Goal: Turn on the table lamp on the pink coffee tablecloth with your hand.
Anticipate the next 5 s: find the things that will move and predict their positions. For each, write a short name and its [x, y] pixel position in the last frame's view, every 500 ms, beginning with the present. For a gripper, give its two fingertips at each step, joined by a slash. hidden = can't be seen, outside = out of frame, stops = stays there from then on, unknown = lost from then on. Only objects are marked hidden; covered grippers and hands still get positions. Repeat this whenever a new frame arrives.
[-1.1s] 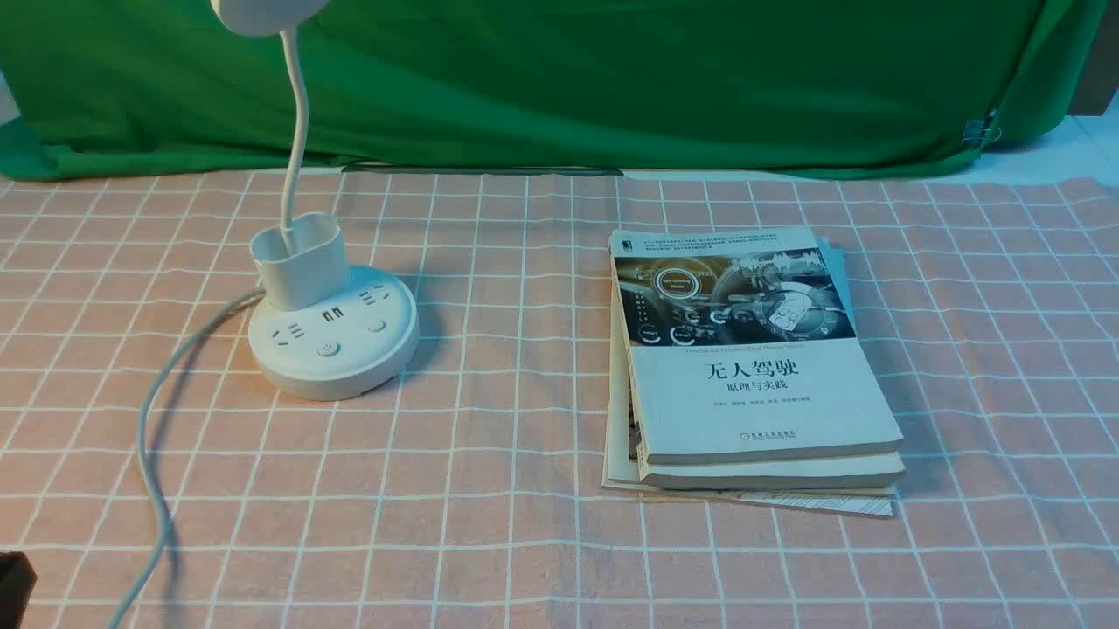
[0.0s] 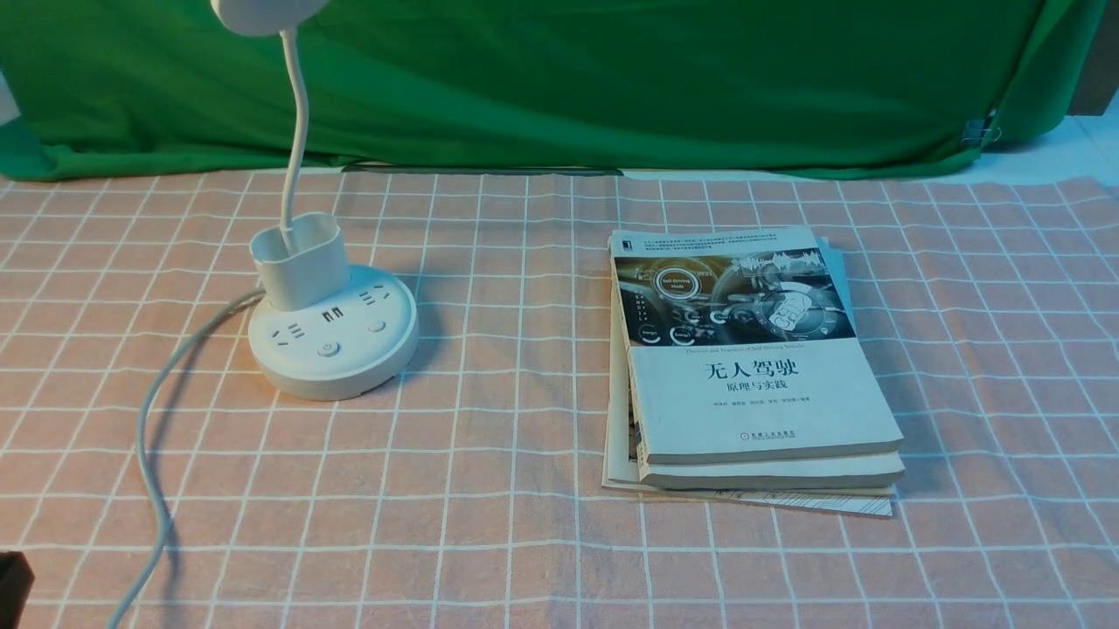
robot's left gripper: outside/[4, 568] outside outside outside [36, 357]/[40, 356] [297, 324]/[300, 324] [380, 313]/[383, 313] [382, 317]/[385, 317] [384, 309]/[386, 309] [344, 381]/[347, 382] [105, 415]/[110, 417]

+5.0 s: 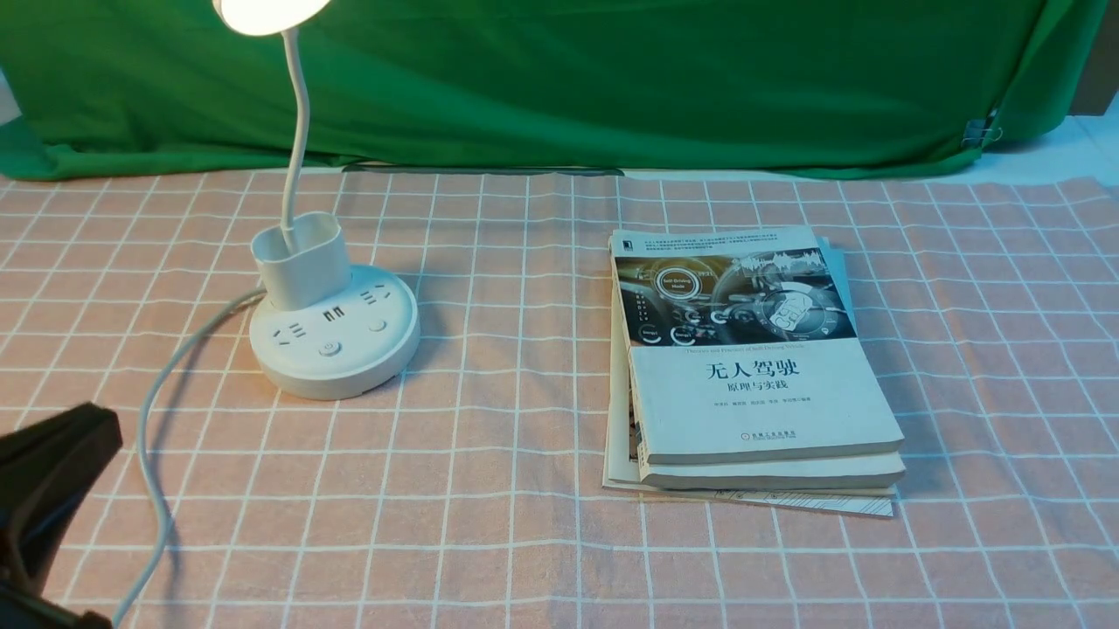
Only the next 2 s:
robot's left gripper: [103, 424]/[107, 426] [97, 486]/[101, 488] outside outside/[3, 569] outside/[3, 569]

